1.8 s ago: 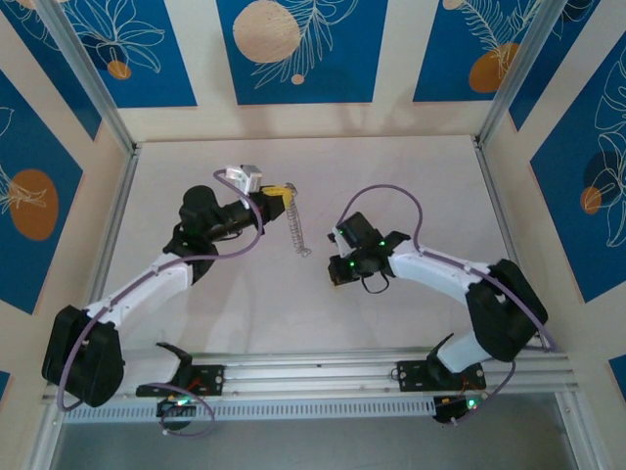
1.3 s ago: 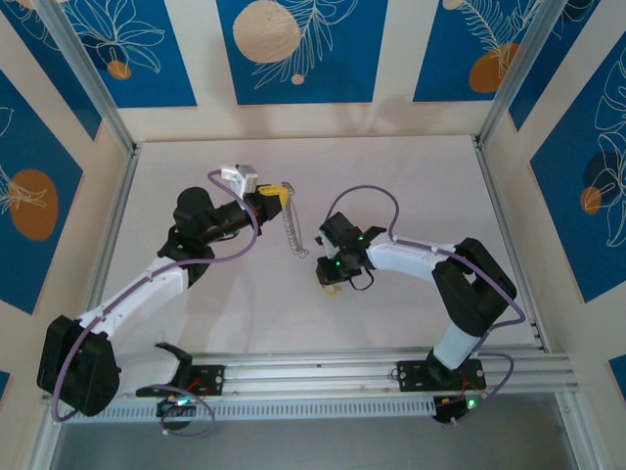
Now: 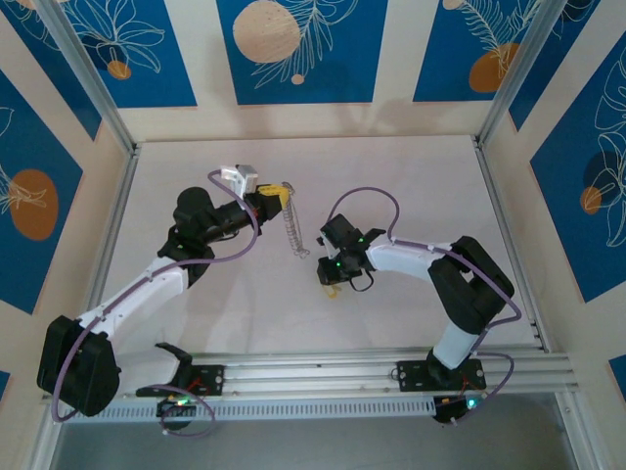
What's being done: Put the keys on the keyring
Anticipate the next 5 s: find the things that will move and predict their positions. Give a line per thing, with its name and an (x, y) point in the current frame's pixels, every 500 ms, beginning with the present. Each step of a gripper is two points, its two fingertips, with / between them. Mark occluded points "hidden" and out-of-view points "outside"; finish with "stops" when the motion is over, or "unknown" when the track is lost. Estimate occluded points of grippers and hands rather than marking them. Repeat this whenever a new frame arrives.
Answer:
large metal keyring with small rings: (294, 219) (293, 219) (294, 219) (294, 219) (306, 220) (317, 221) (326, 222) stops
yellow-headed key: (335, 288) (335, 288) (335, 288) (323, 261) (329, 244) (336, 226) (340, 212) (335, 210) (334, 206) stops
robot's left gripper: (287, 192)/(288, 192) (287, 191)/(288, 192) (287, 191)/(288, 192) (288, 192)/(288, 192) (304, 192)/(305, 192) (321, 192)/(321, 193) (325, 194)/(325, 194) stops
robot's right gripper: (323, 277)/(329, 276) (323, 278)/(328, 277) (325, 278)/(325, 278) (328, 258)/(329, 258) (349, 205)/(350, 205) (348, 203)/(349, 203) (345, 199)/(345, 199) (338, 199)/(339, 199) (337, 198)/(338, 198) (334, 191)/(334, 191) (333, 190)/(334, 190)

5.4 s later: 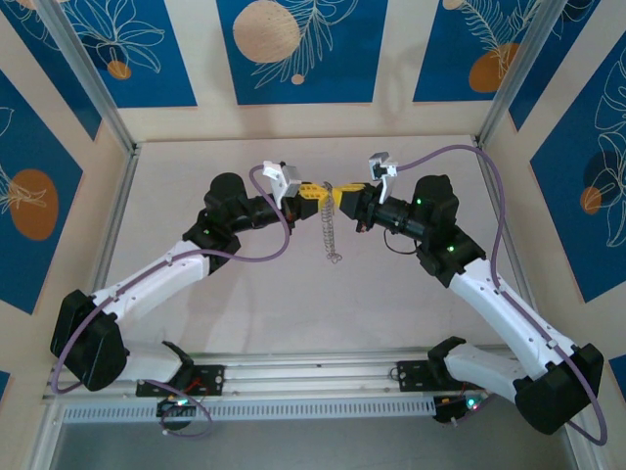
large metal keyring with small rings: (329, 222) (328, 218) (324, 224) (329, 221) (329, 219) (330, 216) (330, 215) (326, 216) (325, 215) (329, 209) (325, 201)
yellow-headed key: (332, 204) (335, 201) (333, 210) (336, 207) (338, 202) (337, 199) (335, 199) (335, 201) (337, 201) (342, 194) (338, 187)
robot's left gripper: (328, 194)/(328, 195) (327, 193)/(327, 193) (327, 194)/(327, 194) (328, 192)/(328, 193) (328, 185)/(328, 186) (329, 184)/(329, 184) (328, 184)/(328, 184) (328, 183)/(328, 183) (327, 183)/(327, 183) (300, 163)/(305, 173) (300, 170)/(305, 182)
robot's right gripper: (335, 190)/(335, 190) (340, 192)/(340, 191) (334, 200)/(336, 198) (357, 195)/(363, 192) (348, 186)/(354, 182) (337, 188)/(341, 185) (336, 187)/(338, 186) (332, 190)/(333, 189) (332, 190)/(333, 190) (340, 182)/(340, 182) (331, 174)/(331, 174)

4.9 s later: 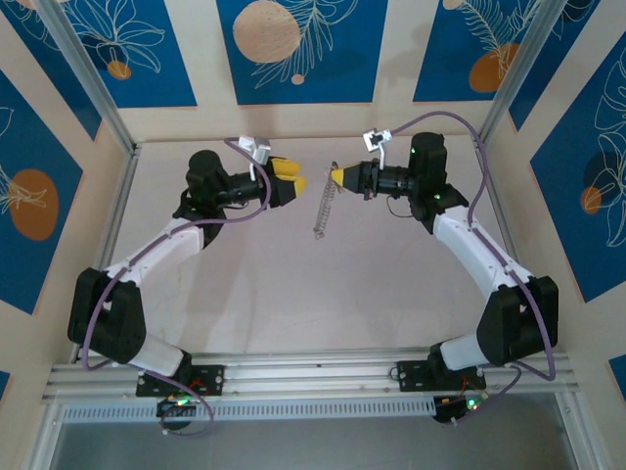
large metal keyring with small rings: (326, 200) (323, 204) (316, 209) (313, 214) (314, 212) (315, 209) stops
yellow-headed key: (339, 186) (334, 193) (327, 195) stops
robot's left gripper: (299, 168)/(305, 180) (304, 166)/(308, 179) (310, 170)/(312, 179) (311, 172)/(312, 179) (313, 174)/(314, 180) (316, 177)/(316, 181) (318, 179)/(318, 181) (321, 179)/(321, 179) stops
robot's right gripper: (333, 174)/(333, 174) (326, 182)/(326, 182) (320, 185)/(320, 185) (319, 185)/(320, 185) (319, 185)/(319, 184) (319, 184)/(319, 184) (319, 184)/(319, 184) (325, 185)/(326, 184) (329, 192)/(332, 188) (329, 187)/(332, 181) (326, 196)/(329, 190)

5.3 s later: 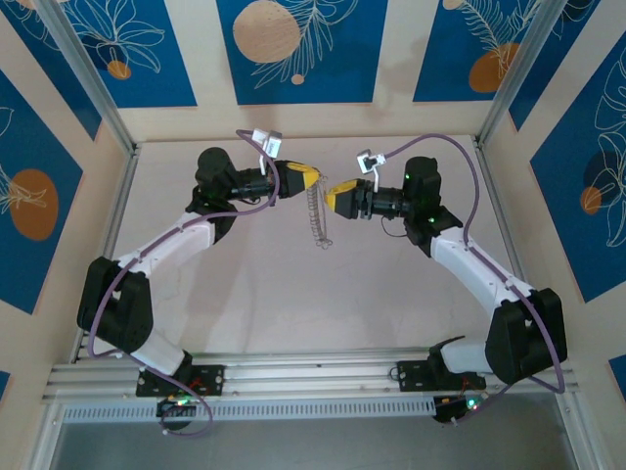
robot's right gripper: (325, 198)/(330, 191) (318, 193)/(326, 186) (319, 194)/(320, 193) (313, 205)/(314, 205) (307, 212)/(308, 212) (337, 209)/(342, 203) (338, 175)/(342, 172) (326, 170)/(329, 166) (325, 170)/(327, 167) stops

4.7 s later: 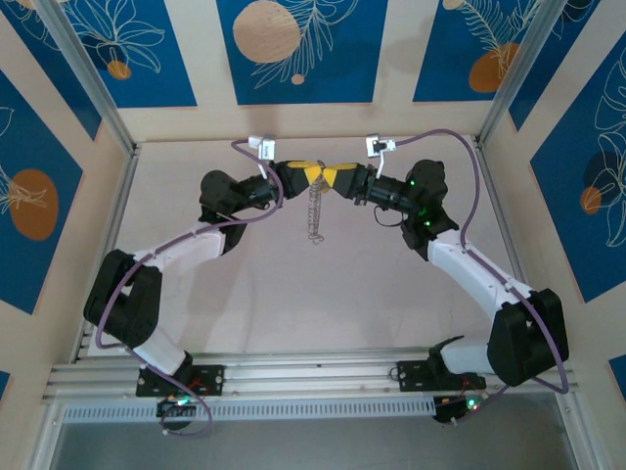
large metal keyring with small rings: (315, 202) (323, 201) (318, 201) (321, 202) (321, 203) (323, 203) (321, 206) (332, 201) (328, 205) stops

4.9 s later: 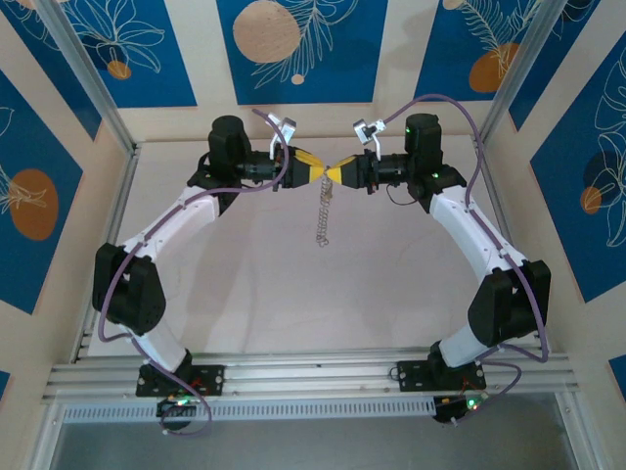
robot's right gripper: (327, 173)/(328, 173) (327, 173)/(327, 173) (327, 172)/(327, 172) (327, 172)/(327, 172) (328, 170)/(328, 170) (329, 168)/(329, 168) (331, 164)/(331, 162) (351, 172)/(354, 168) (336, 188)/(340, 182) (330, 180)/(335, 174) (325, 184)/(325, 183)

